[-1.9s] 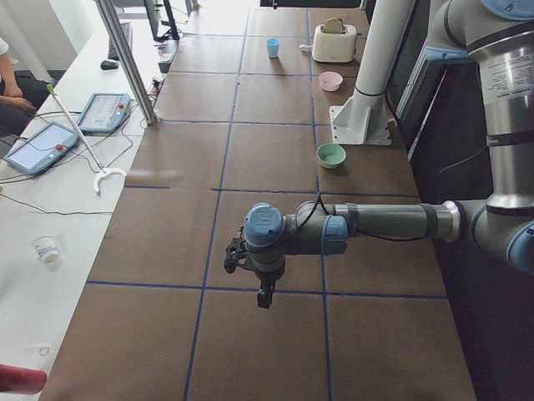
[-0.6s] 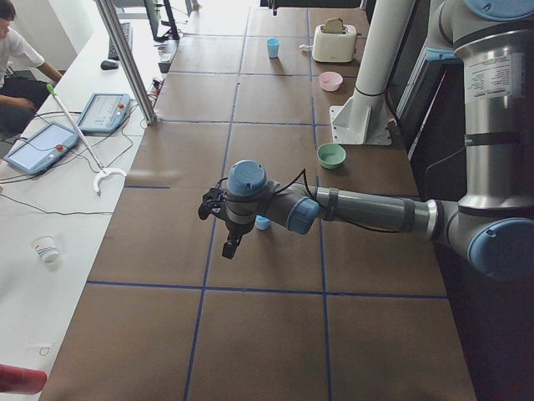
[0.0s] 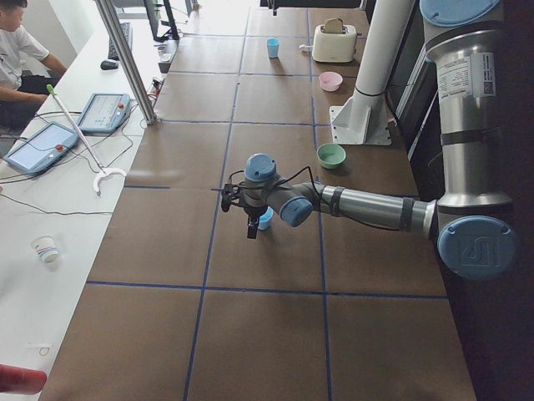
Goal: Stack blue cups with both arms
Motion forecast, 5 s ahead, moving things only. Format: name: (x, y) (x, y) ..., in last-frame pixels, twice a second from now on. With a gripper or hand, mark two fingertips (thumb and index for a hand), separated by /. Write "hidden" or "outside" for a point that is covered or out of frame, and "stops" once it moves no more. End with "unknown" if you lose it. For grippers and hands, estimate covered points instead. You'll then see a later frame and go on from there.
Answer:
light blue cup: (263, 217) (263, 217) (261, 205) (259, 192) (252, 140) (256, 119) (259, 112) stops
left gripper: (251, 238)/(255, 226) (262, 236)/(264, 224) (262, 221)/(263, 211) (260, 204)/(260, 197) (253, 149)/(253, 144) (256, 127)/(256, 123) (259, 120)/(259, 116) (258, 127)/(258, 120) (247, 148)/(249, 140) (232, 202)/(236, 191) (238, 248)/(243, 236)
hand on the left: (45, 97)/(50, 99) (46, 95)/(51, 97) (43, 96)/(48, 99) (39, 98)/(44, 101) (33, 98)/(38, 103) stops
hand on the right: (65, 73)/(69, 74) (51, 89)/(56, 92) (44, 93)/(49, 97) (37, 96)/(44, 100) (30, 99)/(37, 104) (26, 98)/(34, 103) stops

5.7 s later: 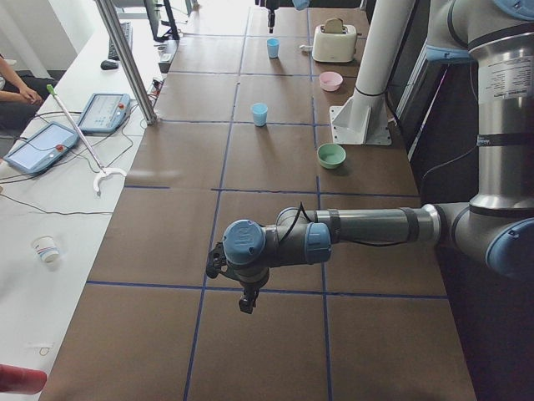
light blue cup: (273, 48) (273, 48) (273, 48) (267, 54) (260, 66) (260, 82) (261, 93) (261, 96) (260, 105) (259, 112) (259, 112)
right gripper: (271, 33)/(271, 29) (271, 38)/(271, 34) (270, 43)/(270, 40) (266, 50)/(266, 48) (260, 62)/(260, 59) (261, 78)/(261, 75) (261, 89)/(262, 86) (262, 93)/(263, 89) (261, 95)/(262, 91) (257, 86)/(259, 81) (252, 58)/(252, 53)
hand on the left: (31, 98)/(36, 103) (31, 98)/(36, 103) (31, 98)/(36, 103) (31, 98)/(36, 103) (31, 98)/(36, 103) (34, 101)/(39, 105) (37, 103)/(42, 107) (41, 106)/(45, 109) outside outside outside

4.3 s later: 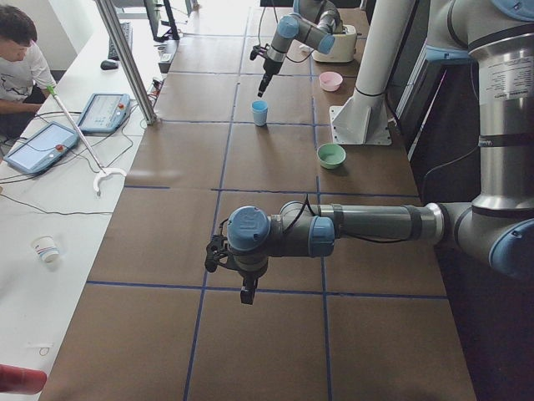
left gripper: (246, 304)/(250, 292) (245, 305)/(249, 292) (244, 306)/(248, 293) (246, 310)/(250, 297) (250, 314)/(253, 301) (253, 316)/(256, 303) stops
right gripper: (259, 97)/(261, 91) (254, 68)/(254, 63) (248, 40)/(248, 36) outside outside outside outside outside outside outside outside

